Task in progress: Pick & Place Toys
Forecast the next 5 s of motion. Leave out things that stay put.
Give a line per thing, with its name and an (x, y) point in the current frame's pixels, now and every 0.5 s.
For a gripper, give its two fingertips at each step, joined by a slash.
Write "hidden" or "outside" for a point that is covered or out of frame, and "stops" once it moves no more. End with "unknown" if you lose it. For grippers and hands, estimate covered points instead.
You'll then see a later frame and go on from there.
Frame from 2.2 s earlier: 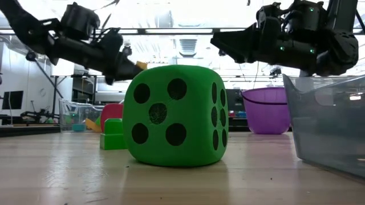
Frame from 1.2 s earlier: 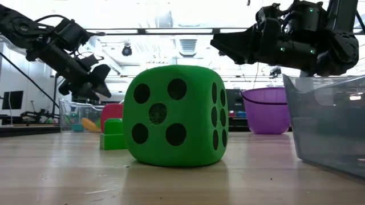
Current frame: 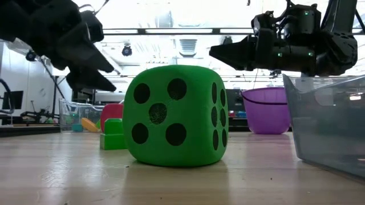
long green toy brick: (128, 134) (128, 134) (128, 134) (129, 134) (129, 133) (125, 108) (126, 67) (135, 52) (124, 78) (117, 93) hidden
robot's left gripper: (116, 89)/(112, 71) (126, 113)/(129, 108) (132, 119)/(134, 115) (119, 142)/(120, 145) (118, 144)/(117, 145) (104, 140)/(101, 140) (115, 73)/(109, 68) (124, 69)/(123, 63) (118, 88)/(122, 86) (108, 99)/(114, 98) (104, 100)/(119, 97)
robot's right gripper: (211, 55)/(210, 59) (210, 65)/(209, 69) (211, 74)/(210, 78) (210, 74)/(209, 77) (210, 73)/(209, 77) (210, 73)/(209, 77) (208, 74)/(208, 78) (202, 79)/(201, 83) stops

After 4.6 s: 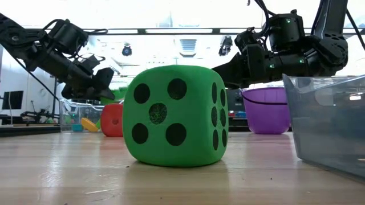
long green toy brick: (116, 95) hidden hidden hidden hidden hidden hidden hidden (119, 120) stops
pink foam die: (117, 120) (117, 120) (117, 120) (117, 120) (117, 120) (117, 120) (122, 113) (129, 105) (128, 101) (92, 116) (92, 120)
robot's left gripper: (106, 100)/(115, 98) (105, 99)/(120, 95) (124, 82)/(130, 72) (123, 83)/(125, 76) (120, 90)/(121, 91) (115, 103)/(114, 110) (118, 112)/(117, 120) (120, 107)/(117, 112) (135, 80)/(132, 82) (133, 81)/(132, 82) (104, 80)/(101, 80)
robot's right gripper: (202, 81)/(201, 84) (202, 81)/(201, 84) (202, 81)/(201, 85) (201, 81)/(200, 84) (202, 82)/(200, 86) (203, 85)/(201, 89) (203, 86)/(201, 89) (199, 91)/(198, 94) (180, 87)/(181, 91) (163, 87)/(166, 90) (155, 93)/(157, 95)

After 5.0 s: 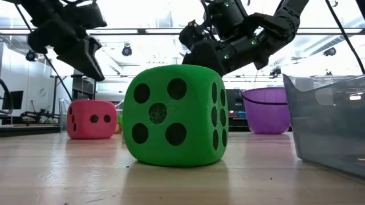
pink foam die: (92, 120) (92, 120) (96, 120) (96, 119) (120, 92) (152, 58) (183, 24) (226, 23) (272, 30) (319, 36) (343, 62)
robot's left gripper: (104, 80)/(101, 80) (96, 99)/(78, 107) (94, 108)/(83, 120) (94, 108)/(91, 114) (101, 96)/(101, 97) (127, 78)/(127, 78) (161, 12)/(161, 12) outside outside (305, 1)/outside (289, 25)/(289, 9)
robot's right gripper: (155, 93)/(157, 95) (157, 97)/(158, 99) (159, 100)/(159, 101) (161, 101)/(160, 103) (179, 40)/(173, 50) (223, 33)/(215, 42) (252, 39)/(245, 46) (251, 41)/(245, 47) (249, 44)/(245, 50) stops

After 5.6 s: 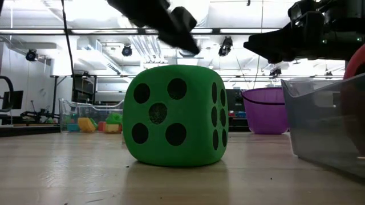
green foam die: (176, 116) (176, 116) (179, 116) (182, 109) (190, 77) (273, 8) (319, 0) (325, 6) (329, 22) (329, 32) (326, 35)
robot's left gripper: (197, 49)/(176, 33) (178, 41)/(147, 35) (186, 81)/(166, 97) (178, 87)/(177, 88) (184, 41)/(184, 41) outside outside outside outside (293, 0)/outside outside

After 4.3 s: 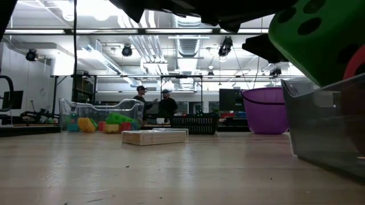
green foam die: (331, 31) (327, 34) (324, 36) (321, 39) stops
white card box: (154, 138) (154, 138) (154, 138) (154, 138) (154, 138) (154, 138) (155, 137) (154, 135) (153, 134) (148, 138) (143, 139)
robot's left gripper: outside (294, 3)/outside outside (189, 81)/(191, 81) (166, 113)/(170, 114) (152, 129)/(159, 131) (150, 141)/(157, 142) (150, 138)/(155, 141) (153, 129)/(156, 130) (151, 130)/(151, 133) (151, 123)/(142, 119)
robot's right gripper: (245, 48)/(243, 52) (245, 48)/(243, 52) (246, 51)/(243, 55) (245, 52)/(242, 56) (243, 53)/(240, 57) (242, 55)/(239, 60) (242, 55)/(239, 59) (242, 56)/(239, 61) (242, 58)/(239, 62) stops

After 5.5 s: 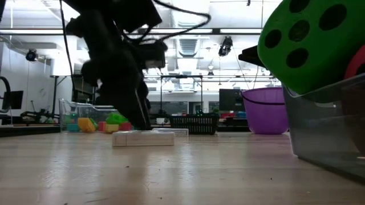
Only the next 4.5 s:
white card box: (143, 139) (144, 138) (148, 134) (186, 76) (189, 95) (191, 107) (193, 118) (192, 125) hidden hidden
robot's left gripper: (149, 127)/(141, 128) (147, 144)/(141, 154) (154, 133)/(150, 141) (193, 82)/(193, 75) (190, 95)/(195, 95) (194, 91)/(197, 93) (192, 117)/(194, 121) (188, 115)/(191, 120) (184, 99)/(186, 101) (178, 104)/(175, 105)
robot's right gripper: (242, 59)/(239, 63) (242, 60)/(239, 64) (242, 60)/(239, 64) (252, 32)/(243, 39) (259, 35)/(249, 43) (258, 38)/(249, 46) (258, 39)/(249, 47) stops

